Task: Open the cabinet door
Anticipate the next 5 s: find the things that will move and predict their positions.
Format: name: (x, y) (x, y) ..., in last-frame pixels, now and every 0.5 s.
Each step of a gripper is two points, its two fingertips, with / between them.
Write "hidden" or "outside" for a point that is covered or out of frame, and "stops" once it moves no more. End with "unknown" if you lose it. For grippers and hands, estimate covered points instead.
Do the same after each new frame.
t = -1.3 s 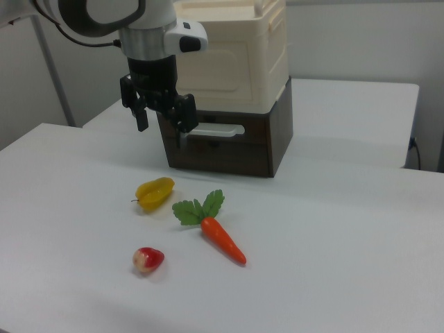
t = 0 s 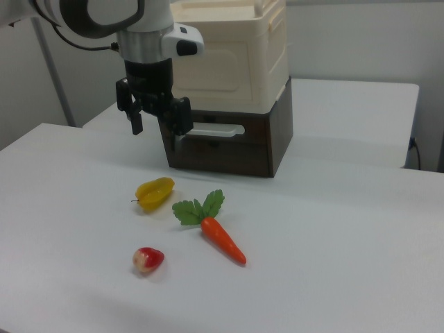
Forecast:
cream cabinet door with orange handle: (204, 72) (204, 72) (204, 72) (204, 72) (204, 72) (204, 72) (204, 72) (203, 73) (205, 77) (216, 86) (225, 94)
gripper: (176, 148)/(141, 133) (175, 136)/(141, 128) (188, 105)/(157, 101) (187, 83)/(163, 78) (171, 73)/(150, 69) (169, 70)/(153, 68) (166, 69)/(162, 69) (165, 71)/(161, 71) (158, 79)/(154, 78) (155, 108)/(152, 107) (164, 142)/(145, 134)

